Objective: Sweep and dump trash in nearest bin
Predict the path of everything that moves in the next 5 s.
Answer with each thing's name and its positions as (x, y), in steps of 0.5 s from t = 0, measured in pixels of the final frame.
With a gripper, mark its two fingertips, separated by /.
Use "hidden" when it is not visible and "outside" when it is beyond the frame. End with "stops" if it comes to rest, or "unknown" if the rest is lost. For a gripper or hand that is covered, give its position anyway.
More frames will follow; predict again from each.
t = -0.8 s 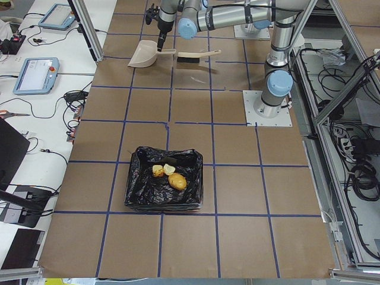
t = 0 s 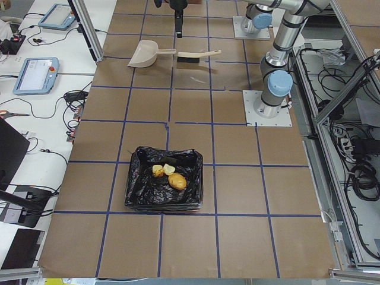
robot's left gripper: (180, 39)/(180, 27) (178, 41)/(179, 30) (176, 43)/(177, 31) stops

